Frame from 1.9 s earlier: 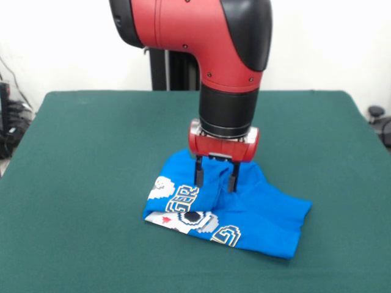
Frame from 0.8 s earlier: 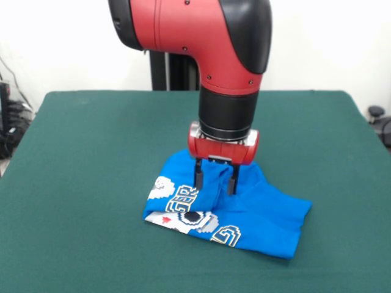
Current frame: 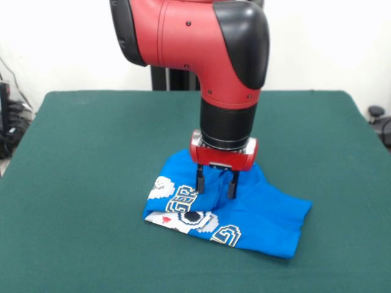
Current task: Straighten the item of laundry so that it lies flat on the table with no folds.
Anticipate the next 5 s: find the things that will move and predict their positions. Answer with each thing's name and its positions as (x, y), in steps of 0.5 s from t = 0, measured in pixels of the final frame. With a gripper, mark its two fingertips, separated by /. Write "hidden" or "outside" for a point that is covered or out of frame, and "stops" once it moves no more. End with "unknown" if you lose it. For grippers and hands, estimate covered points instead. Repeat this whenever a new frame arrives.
gripper: (230, 199)/(207, 194) (230, 199)/(207, 194) (230, 199)/(207, 194) (218, 196)/(218, 196) (218, 196)/(218, 196) (219, 196)/(219, 196) (216, 187)/(216, 187) (208, 176)/(208, 176) (208, 173)/(208, 173) (204, 170)/(204, 170) (193, 167)/(193, 167)

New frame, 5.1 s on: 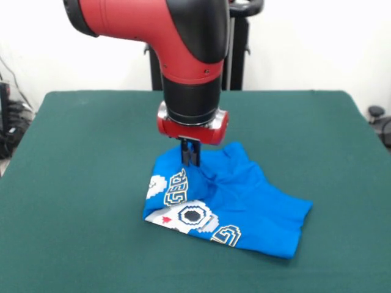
blue printed T-shirt: (224, 203) (224, 203) (223, 203) (222, 202) (221, 202) (216, 200) (212, 198) (211, 199) (209, 200) stops
gripper: (193, 167)/(193, 167) (182, 165)/(182, 165) (170, 164)/(170, 164) (161, 165)/(161, 165) (140, 165)/(140, 165) (114, 168)/(114, 168) (103, 175)/(103, 175) (104, 184)/(104, 184) (96, 192)/(96, 192) (87, 198)/(87, 198) (93, 200)/(84, 198)

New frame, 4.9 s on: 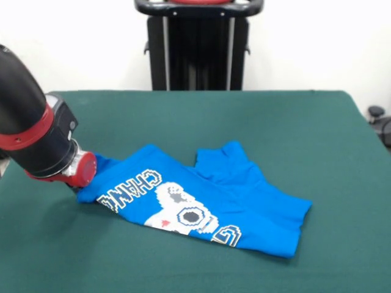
gripper: (88, 199)/(87, 198) (101, 202)/(82, 199) (101, 202)/(81, 199) (92, 194)/(71, 190) (71, 150)/(47, 147) (71, 115)/(44, 111) (103, 123)/(75, 120) (135, 133)/(108, 130) (144, 131)/(118, 129) (145, 129)/(121, 126) (150, 132)/(125, 130)

